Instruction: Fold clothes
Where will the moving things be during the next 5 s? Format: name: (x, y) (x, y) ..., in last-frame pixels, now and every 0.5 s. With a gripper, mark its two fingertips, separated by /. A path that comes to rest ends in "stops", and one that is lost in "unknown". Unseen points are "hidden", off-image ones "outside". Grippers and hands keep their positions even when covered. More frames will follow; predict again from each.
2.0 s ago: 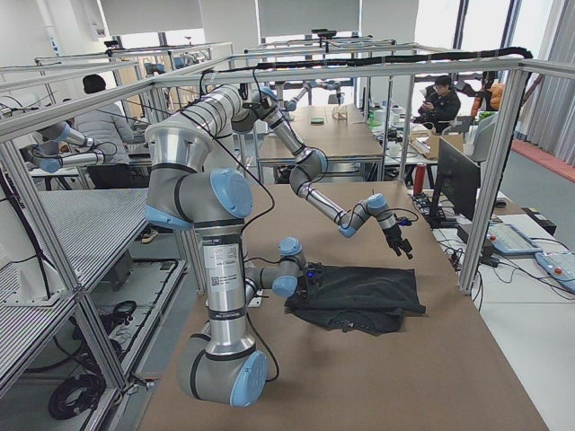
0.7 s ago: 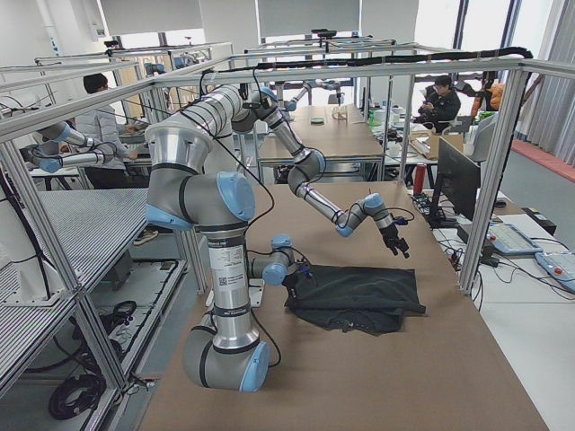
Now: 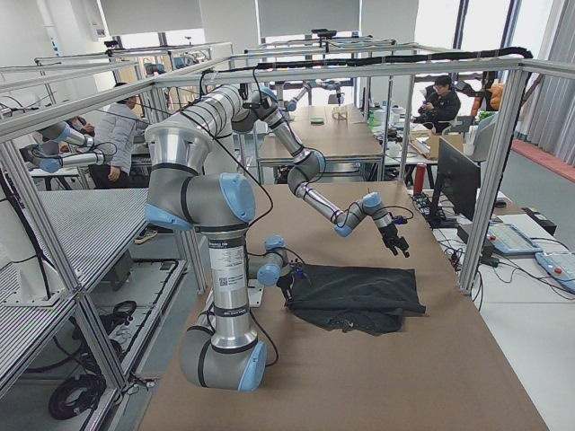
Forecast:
black T-shirt: (356, 297) (354, 298) (346, 300) (336, 302) (331, 304) stops
left gripper: (287, 304)/(291, 301) (285, 304)/(288, 301) (281, 304)/(283, 301) (275, 305)/(278, 301) (281, 306)/(284, 303) (293, 308)/(296, 304) (292, 308)/(295, 304) (291, 309)/(294, 306) (290, 311)/(293, 307) (289, 311)/(291, 308) (287, 316)/(290, 313)

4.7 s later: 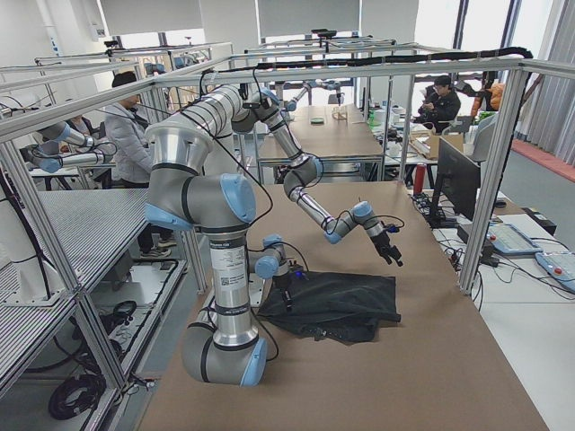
left gripper: (288, 312)/(291, 308) (286, 319)/(289, 316) (288, 322)/(291, 318) (302, 321)/(305, 317) (334, 322)/(337, 318) (359, 342)/(362, 338) (350, 338)/(354, 335) (328, 325)/(334, 324) (291, 317)/(302, 313) (264, 314)/(278, 307) (258, 315)/(274, 310)

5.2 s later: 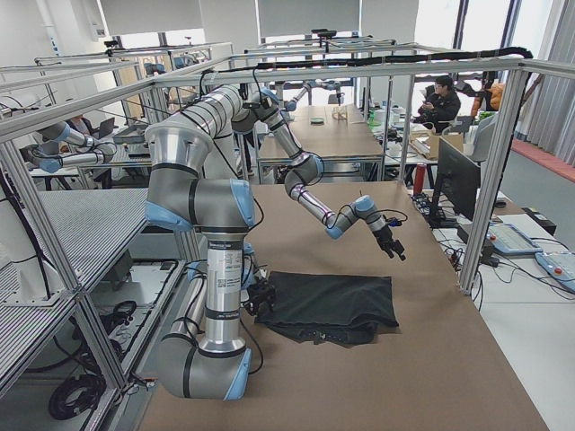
left gripper: (256, 315)/(272, 311) (260, 312)/(271, 309) (264, 309)/(270, 307) (267, 306)/(270, 305) (266, 306)/(269, 305) (266, 306)/(269, 305) (266, 307)/(268, 306) (265, 308)/(268, 307) (265, 308)/(268, 307) (266, 307)/(268, 306) (273, 301)/(276, 300)
right gripper: (392, 258)/(403, 260) (390, 256)/(402, 259) (389, 255)/(401, 258) (383, 254)/(394, 257) (340, 256)/(350, 257) (304, 258)/(313, 259) (292, 264)/(299, 263) (280, 269)/(286, 268) (272, 272)/(277, 270) (273, 269)/(276, 268) (282, 261)/(285, 260)

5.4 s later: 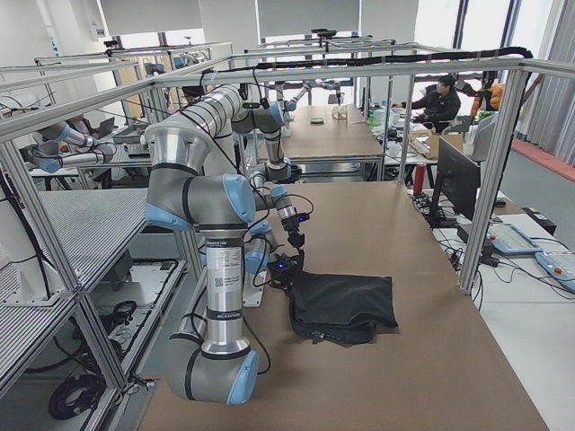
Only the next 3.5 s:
black T-shirt: (340, 305) (348, 306) (358, 308) (371, 311) (379, 313) stops
left gripper: (287, 292)/(289, 291) (318, 292)/(320, 291) (349, 297)/(353, 297) (380, 311)/(387, 314) (409, 333)/(417, 336) (435, 367)/(439, 365) outside outside
right gripper: (298, 250)/(301, 249) (333, 250)/(335, 250) (363, 252)/(366, 252) (384, 257)/(391, 259) (395, 254)/(403, 257) (390, 239)/(398, 244) (372, 215)/(380, 219) (349, 186)/(355, 190)

